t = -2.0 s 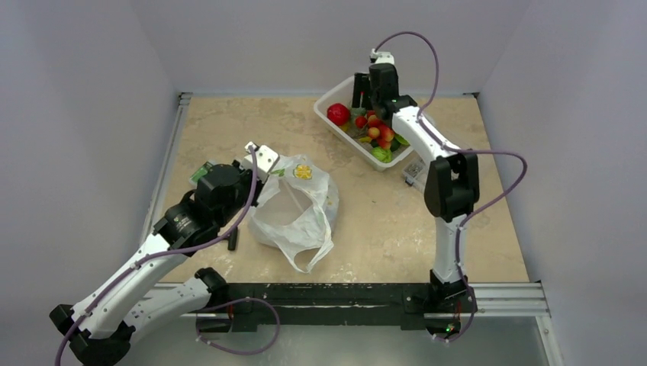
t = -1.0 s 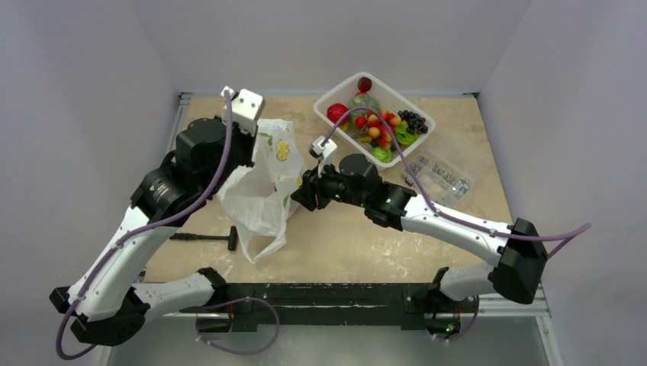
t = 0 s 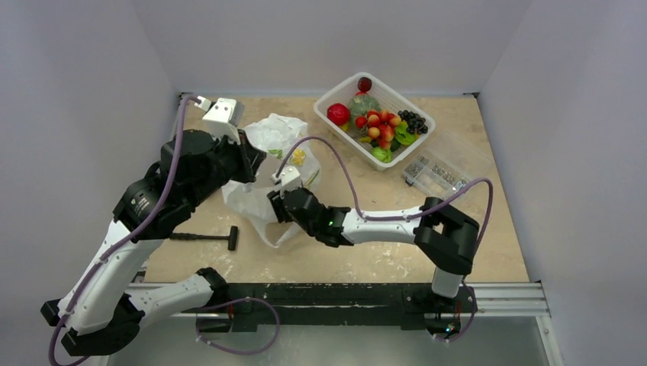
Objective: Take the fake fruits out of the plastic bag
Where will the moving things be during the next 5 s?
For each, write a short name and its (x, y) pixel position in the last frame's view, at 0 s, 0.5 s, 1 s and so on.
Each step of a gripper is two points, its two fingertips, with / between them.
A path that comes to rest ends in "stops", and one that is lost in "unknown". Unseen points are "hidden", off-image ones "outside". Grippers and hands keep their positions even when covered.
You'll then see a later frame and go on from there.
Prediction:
white plastic bag: (271, 178) (298, 194) (300, 205) (305, 212) (307, 213) (306, 212) (302, 213) (304, 212) (306, 211) (302, 211) (295, 211)
robot's left gripper: (264, 152)/(265, 153) (259, 183)/(260, 183) (264, 220)/(265, 220) (244, 224)/(245, 224) (251, 224)/(278, 218) (267, 218)/(284, 214) (265, 233)/(265, 233) (252, 238)/(274, 236) (243, 184)/(275, 195) (284, 183)/(307, 204) (289, 181)/(295, 187)
robot's right gripper: (275, 201)/(287, 193) (322, 172)/(339, 166) (291, 207)/(299, 200) (301, 231)/(307, 226) (290, 216)/(298, 210) (289, 215)/(297, 210) (317, 194)/(324, 192) (318, 200)/(328, 195) (300, 207)/(311, 197) (313, 227)/(322, 218) (302, 250)/(310, 240)

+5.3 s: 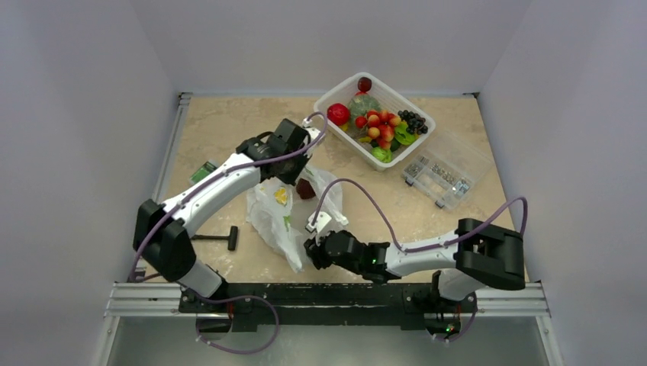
white plastic bag: (291, 211) (301, 209) (311, 207) (318, 202) (318, 201) (319, 198) (314, 197) (304, 199) stops
dark red fake apple: (305, 188) hidden hidden hidden hidden hidden hidden (322, 169) (338, 119) hidden hidden
robot's left gripper: (293, 177)/(294, 177) (306, 183)/(307, 183) (308, 183)/(309, 184) (306, 184)/(307, 184) (307, 187)/(308, 187) (316, 186)/(317, 186) (299, 180)/(300, 180) (288, 172)/(292, 176) (275, 159)/(301, 179) (257, 147)/(289, 165) (258, 147)/(289, 165)
robot's right gripper: (304, 251)/(312, 242) (310, 201)/(325, 194) (310, 196)/(337, 189) (313, 195)/(338, 186) (314, 191)/(333, 184) (318, 192)/(337, 185) (305, 195)/(322, 185) (311, 191)/(328, 181) (328, 132)/(350, 128) (358, 98)/(379, 99) (377, 100)/(397, 101)

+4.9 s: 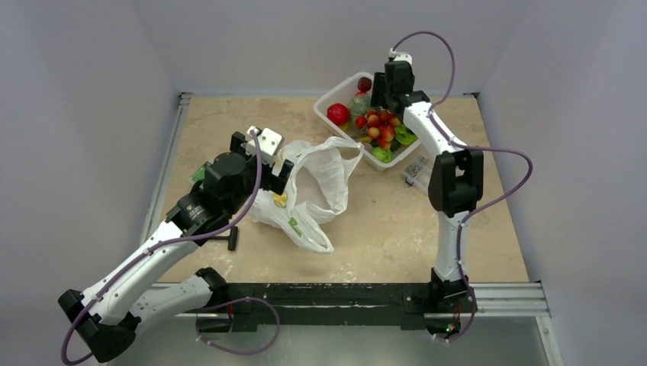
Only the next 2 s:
robot's left gripper: (258, 148)/(289, 165) (259, 148)/(290, 166) (262, 150)/(293, 169) (238, 155)/(272, 170) (199, 181)/(232, 190)
robot's right gripper: (377, 99)/(397, 101) (372, 101)/(400, 102) (376, 110)/(406, 110) (387, 141)/(421, 140) (420, 155)/(455, 155)

